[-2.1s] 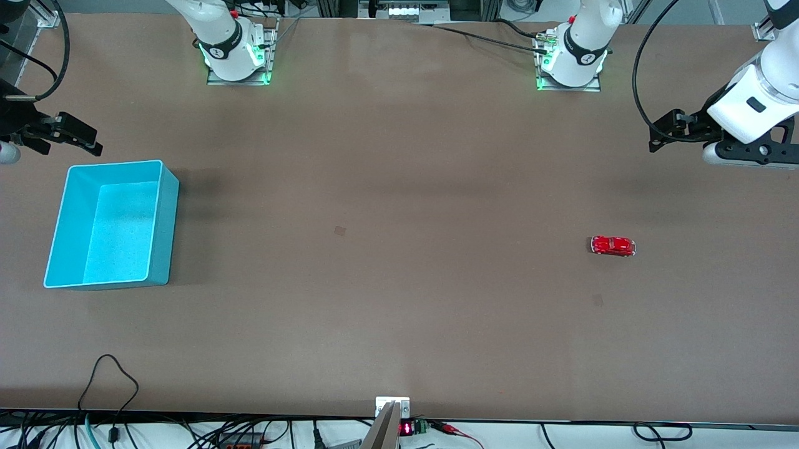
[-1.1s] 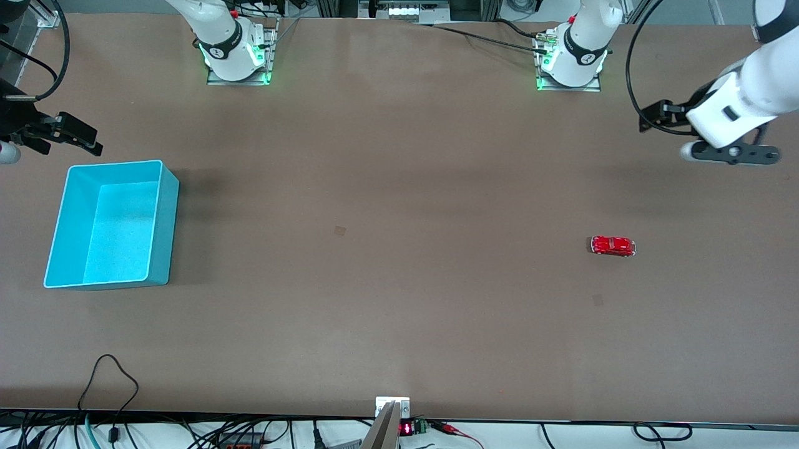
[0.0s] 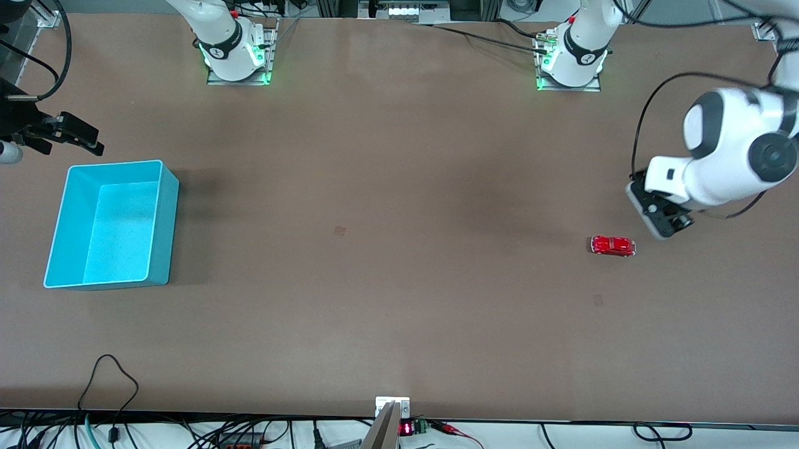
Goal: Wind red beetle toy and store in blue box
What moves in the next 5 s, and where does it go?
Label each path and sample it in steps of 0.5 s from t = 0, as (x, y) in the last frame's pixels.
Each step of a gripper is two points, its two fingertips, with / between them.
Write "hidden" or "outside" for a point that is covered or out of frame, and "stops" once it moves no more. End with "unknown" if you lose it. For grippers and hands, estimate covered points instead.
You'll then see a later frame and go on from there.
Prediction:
red beetle toy car: (613, 246) (613, 246) (613, 246) (613, 246) (629, 245) (674, 243) (680, 242) (595, 232) (431, 212) (248, 187) (200, 180)
robot's left gripper: (631, 191)/(652, 222) (614, 224)/(624, 256) (617, 229)/(625, 260) (614, 237)/(617, 253) (624, 238)/(628, 252) (681, 236)/(685, 250) (684, 234)/(688, 251) (702, 219)/(710, 252) (725, 183)/(746, 216) (725, 173)/(752, 203) (720, 173)/(747, 203)

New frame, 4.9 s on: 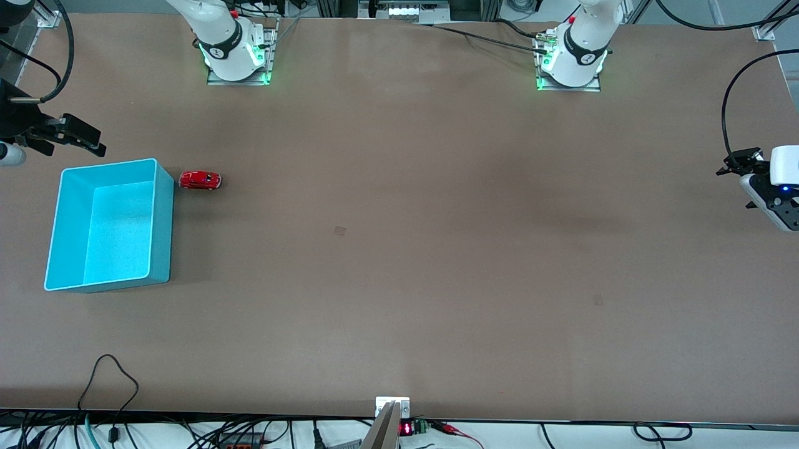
red beetle toy car: (200, 180) (200, 180) (200, 180) (200, 180) (200, 180) (200, 180) (200, 180) (200, 180) (200, 185) (196, 191) (182, 204)
robot's left gripper: (720, 173)/(747, 203) (719, 172)/(748, 200) (693, 167)/(731, 187) (644, 161)/(689, 169) (662, 177)/(711, 181) (663, 183)/(712, 186) (658, 187)/(709, 187) (658, 168)/(706, 167) (652, 166)/(701, 165) (654, 166)/(703, 165) (647, 165)/(694, 165)
robot's right gripper: (54, 151)/(101, 153) (62, 156)/(108, 158) (85, 166)/(129, 165) (112, 180)/(153, 178) (150, 200)/(183, 180) (181, 203)/(198, 173) (193, 198)/(201, 168) (198, 196)/(205, 166) (199, 198)/(204, 173) (196, 200)/(200, 185) (180, 216)/(192, 202)

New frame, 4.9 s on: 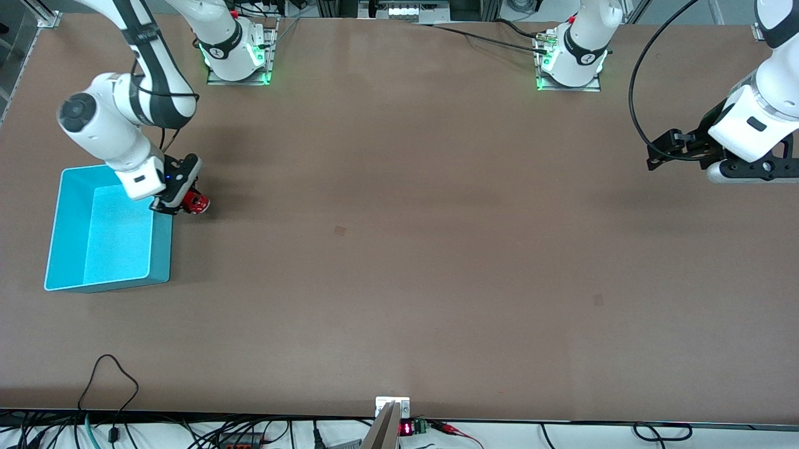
red beetle toy car: (190, 200) (164, 215) (121, 218) (117, 216) (123, 216) stops
robot's right gripper: (186, 211)/(195, 197) (158, 222)/(176, 213) (114, 222)/(131, 219) (115, 221)/(130, 219) (123, 224)/(138, 222) (103, 230)/(133, 226) (78, 239)/(111, 233) (97, 219)/(135, 216) (58, 182)/(102, 186) (49, 174)/(97, 178) (52, 163)/(98, 167)

